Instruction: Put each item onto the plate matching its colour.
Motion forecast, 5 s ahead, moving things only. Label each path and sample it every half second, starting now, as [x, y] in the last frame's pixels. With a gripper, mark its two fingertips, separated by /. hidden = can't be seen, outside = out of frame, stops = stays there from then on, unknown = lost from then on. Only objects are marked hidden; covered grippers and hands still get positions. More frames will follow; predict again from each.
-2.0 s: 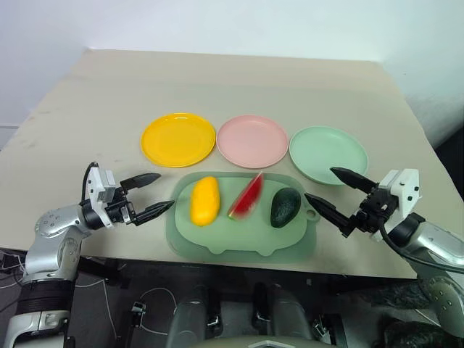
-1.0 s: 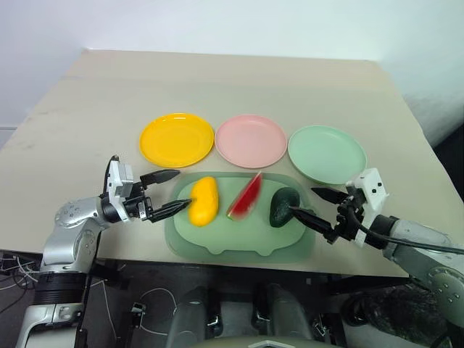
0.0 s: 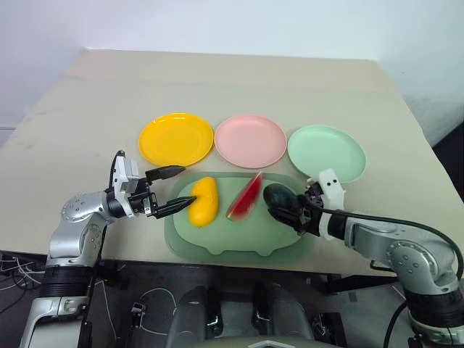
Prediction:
dark green avocado: [281, 199] [299, 177] [318, 156] [325, 145] [329, 135] [325, 130] stops
red watermelon slice: [246, 197] [244, 198] [242, 198] [241, 198] [241, 198] [238, 199] [235, 201] [235, 203] [236, 205] [238, 206] [241, 196]
yellow mango: [204, 201] [202, 201] [200, 202] [199, 202] [199, 202] [195, 203] stops
left gripper: [186, 168]/[197, 197] [181, 170]/[194, 198] [176, 171]/[190, 200] [172, 170]/[187, 198] [176, 165]/[191, 194] [179, 164]/[193, 193] [179, 166]/[194, 194] stops
right gripper: [286, 194]/[268, 210] [300, 173]/[286, 188] [315, 152]/[304, 167] [334, 134]/[323, 150] [294, 145]/[272, 158] [254, 170]/[239, 178] [237, 186]/[225, 194] [238, 191]/[225, 203] [245, 191]/[227, 211] [239, 197]/[227, 210] [242, 185]/[231, 199]

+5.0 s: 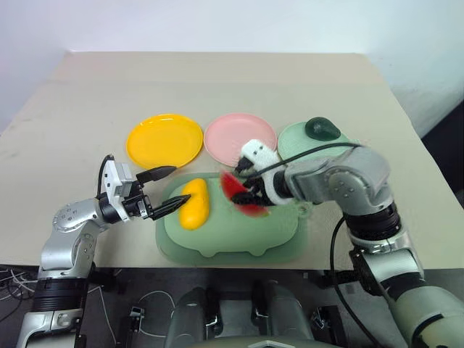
red watermelon slice: [241, 196] [243, 133] [236, 137] [237, 136] [241, 136] [244, 136] [249, 137] stops
yellow mango: [194, 204] [190, 205] [188, 206] [188, 206] [191, 204] [193, 203] [196, 201] [208, 204] [210, 186] [185, 149] [171, 137]
left gripper: [177, 167]/[191, 195] [174, 167]/[190, 195] [172, 170]/[188, 197] [174, 166]/[191, 193] [175, 170]/[192, 197] [177, 175]/[196, 201] [179, 174]/[199, 191] [198, 188]/[219, 205] [200, 179]/[218, 191] [172, 145]/[195, 154] [158, 135]/[182, 141]
right gripper: [242, 185]/[231, 199] [245, 128]/[233, 136] [239, 133]/[224, 143] [247, 112]/[225, 126] [254, 140]/[235, 166] [263, 162]/[245, 191] [265, 162]/[246, 190] [270, 164]/[251, 190] [276, 164]/[256, 189] [277, 164]/[257, 188] [275, 159]/[254, 182]

